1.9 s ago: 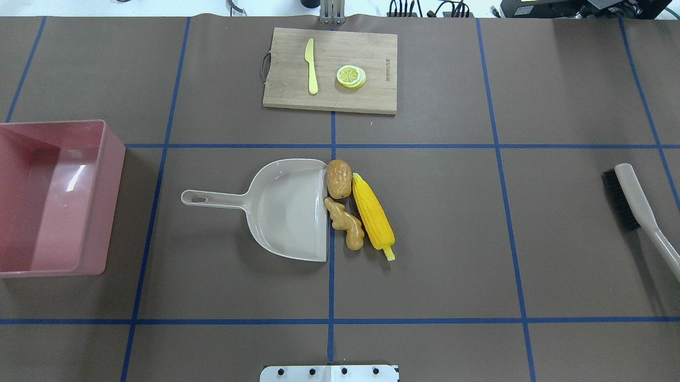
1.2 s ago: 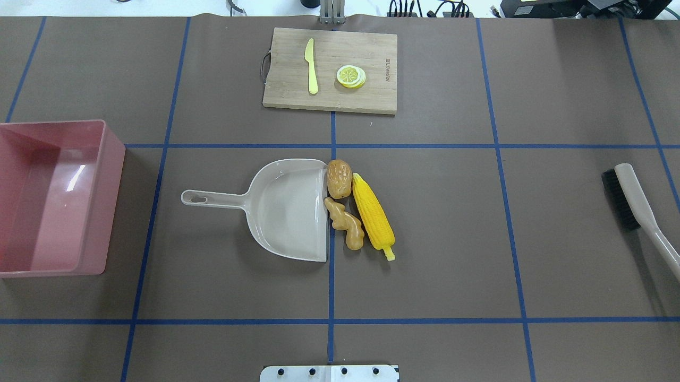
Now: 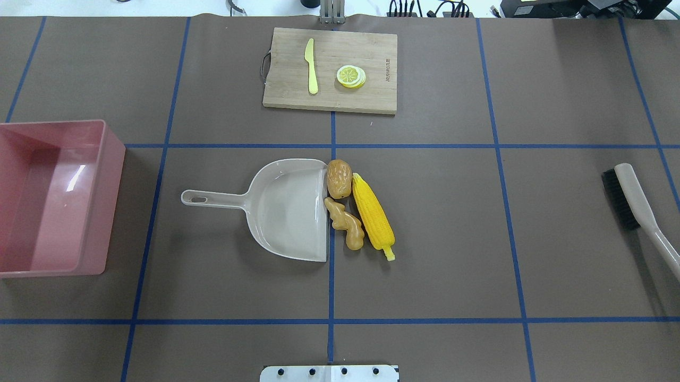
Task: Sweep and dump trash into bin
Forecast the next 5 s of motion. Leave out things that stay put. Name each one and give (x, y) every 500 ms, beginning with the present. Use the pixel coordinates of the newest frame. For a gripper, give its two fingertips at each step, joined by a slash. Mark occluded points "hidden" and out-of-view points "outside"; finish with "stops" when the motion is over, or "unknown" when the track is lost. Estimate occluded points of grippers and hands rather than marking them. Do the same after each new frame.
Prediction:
robot's left gripper: outside outside/(5, 143) (142, 116)/(157, 151) (184, 123)/(195, 162) (190, 120)/(197, 163) (202, 111)/(203, 158) (202, 134)/(200, 182) (221, 162)/(221, 206) (230, 165)/(232, 205) (233, 174)/(234, 213) (240, 189)/(241, 227)
robot's right gripper: outside outside outside outside outside outside (660, 240)/outside (649, 247)/outside (651, 254)/outside (652, 261)/outside (662, 272)/(677, 271)

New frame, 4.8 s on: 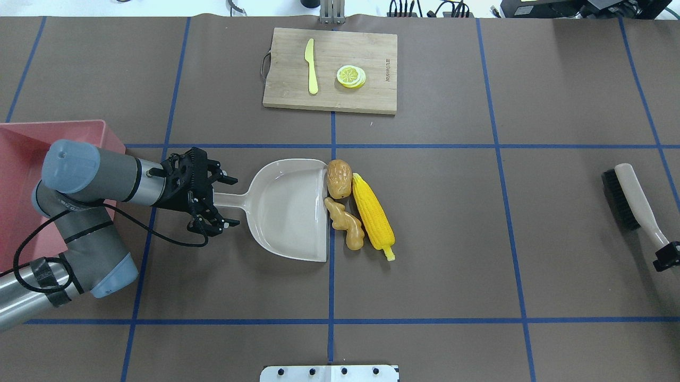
white brush with black bristles: (641, 213) (630, 210) (618, 207) (571, 204) (520, 203) (475, 214) (443, 227) (418, 229) (391, 226) (371, 227) (351, 226)
yellow corn cob: (373, 215) (373, 215) (373, 215) (373, 215) (373, 215) (373, 215) (373, 215) (373, 215) (365, 216) (349, 218) (329, 220)
brown potato: (339, 178) (339, 178) (339, 178) (339, 178) (339, 178) (340, 178) (341, 177) (342, 176) (341, 176) (335, 175) (314, 174)
tan ginger root: (345, 223) (345, 223) (345, 223) (345, 223) (345, 223) (346, 223) (347, 222) (347, 222) (342, 223) (325, 224) (305, 223)
robot's left gripper: (237, 184)/(238, 222) (245, 193)/(245, 230) (247, 192)/(248, 229) (247, 192)/(248, 229) (248, 193)/(249, 230) (249, 192)/(250, 229) stops
robot's right gripper: (656, 267)/outside (663, 274)/(675, 273) (640, 267)/(652, 266) (585, 262)/(597, 262) (526, 263)/(538, 263) (477, 272)/(489, 272) (448, 293)/(461, 293) (423, 288)/(436, 288) (394, 283)/(407, 282) (375, 285)/(388, 284) (347, 285)/(361, 284)

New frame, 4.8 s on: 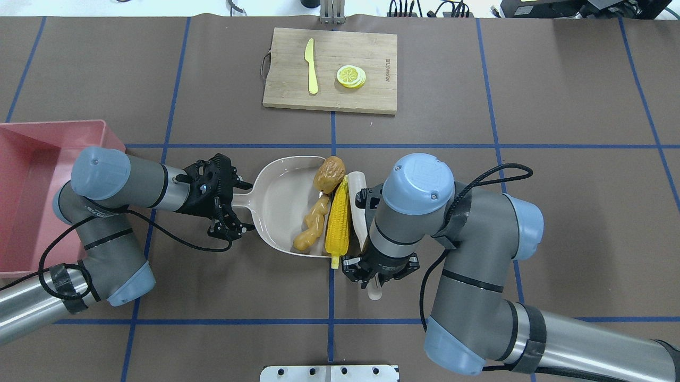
white dustpan: (276, 205) (276, 205) (276, 205) (276, 205) (277, 205) (279, 204) (281, 203) (283, 195) (258, 151) (208, 109) (126, 103)
white brush with black bristles: (361, 227) (336, 224) (325, 222) (320, 221) (329, 214) (385, 196) (440, 178) (510, 163) (574, 163) (627, 185) (644, 195)
yellow corn cob: (338, 221) (317, 219) (309, 219) (307, 218) (307, 217) (311, 216) (315, 215) (319, 209) (297, 164) (250, 118) (151, 113)
brown potato: (329, 174) (293, 175) (288, 176) (288, 176) (288, 174) (288, 174) (289, 174) (290, 166) (259, 121) (201, 78) hidden
tan ginger root: (312, 224) (295, 222) (290, 221) (288, 220) (287, 220) (290, 219) (293, 218) (295, 212) (272, 170) (226, 129) hidden
robot's left gripper: (251, 190)/(253, 227) (252, 190)/(254, 227) (251, 190)/(253, 228) (251, 191)/(253, 227) (253, 195)/(254, 224) (254, 203)/(255, 217) (255, 210)/(255, 211) (257, 205)/(257, 205) (230, 166)/(230, 167) (176, 131)/(176, 132) (66, 126)/(67, 127)
robot's right gripper: (362, 286)/(376, 285) (334, 284)/(347, 283) (321, 283)/(335, 283) (310, 284)/(324, 284) (316, 277)/(330, 277) (348, 263)/(363, 263) (438, 240)/(452, 239) (521, 219)/(535, 218) (585, 219)/(599, 218) (643, 241)/(657, 240) (672, 261)/outside

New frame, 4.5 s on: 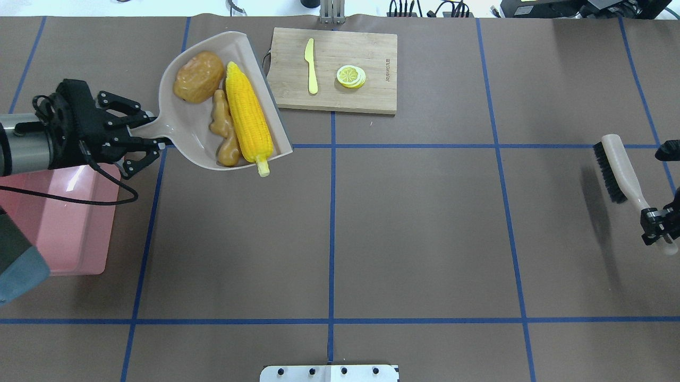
white dustpan: (206, 107) (123, 102) (39, 98) (0, 95) (0, 97) (0, 101) hidden (0, 101) hidden hidden hidden
white brush with black bristles: (629, 186) (644, 195) (660, 205) (668, 210) (668, 212) (666, 213) (668, 223) stops
yellow corn cob: (249, 117) (148, 112) (47, 108) hidden hidden hidden (26, 140) (81, 185) (81, 186) (81, 188) (75, 196)
brown potato: (199, 76) hidden hidden hidden hidden hidden hidden hidden hidden (66, 152) (74, 158)
tan ginger root: (224, 127) hidden hidden hidden hidden hidden hidden (64, 155) (56, 159) (48, 162) (47, 163)
robot's left gripper: (173, 131)/(174, 132) (61, 126)/(62, 127) outside outside outside outside outside outside outside outside outside
robot's right gripper: (645, 242)/(658, 241) (673, 261)/outside outside outside outside outside (679, 261)/outside outside outside outside outside

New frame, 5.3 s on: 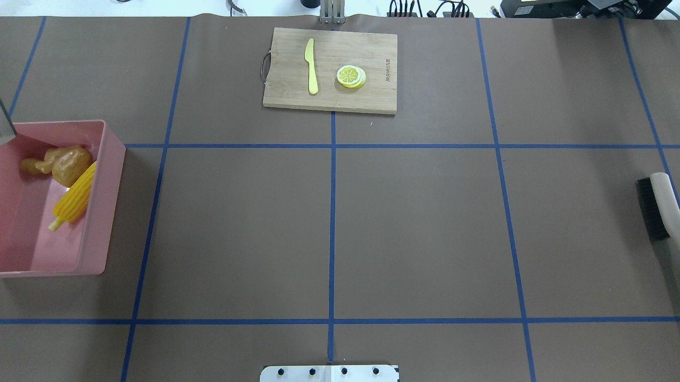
white dustpan: (0, 85) (17, 83) (137, 121) (226, 170) (257, 210) (265, 219) (271, 218) stops
robot's left gripper: outside outside (105, 129)/(106, 130) (212, 178)/(212, 179) (230, 214)/(230, 215) (241, 219)/(241, 219) (246, 217)/(245, 219) (230, 177)/(227, 217) (133, 117)/(140, 160) outside outside

